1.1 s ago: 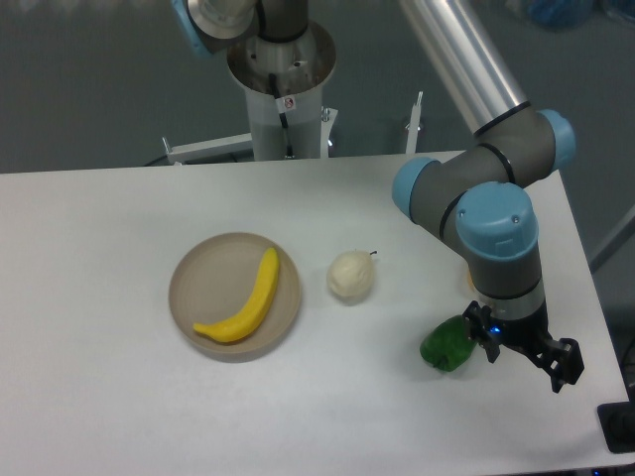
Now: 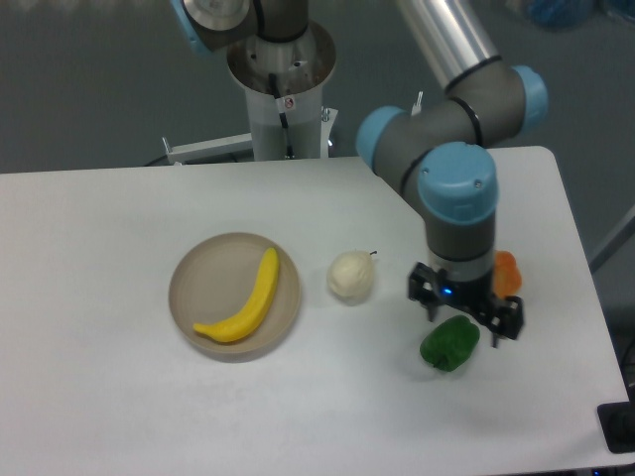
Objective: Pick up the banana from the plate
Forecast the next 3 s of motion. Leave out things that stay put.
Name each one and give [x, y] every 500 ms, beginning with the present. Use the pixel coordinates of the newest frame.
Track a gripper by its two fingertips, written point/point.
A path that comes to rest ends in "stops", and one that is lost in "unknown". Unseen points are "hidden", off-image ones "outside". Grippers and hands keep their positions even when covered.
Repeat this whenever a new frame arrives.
yellow banana: [248, 305] [248, 305] [248, 305] [248, 305] [248, 305] [252, 302] [281, 305]
gripper: [502, 340]/[443, 316] [378, 306]/[325, 285] [313, 311]/[265, 291] [280, 309]/[235, 288] [275, 309]/[233, 289] [261, 305]/[247, 299] [288, 309]/[275, 303]

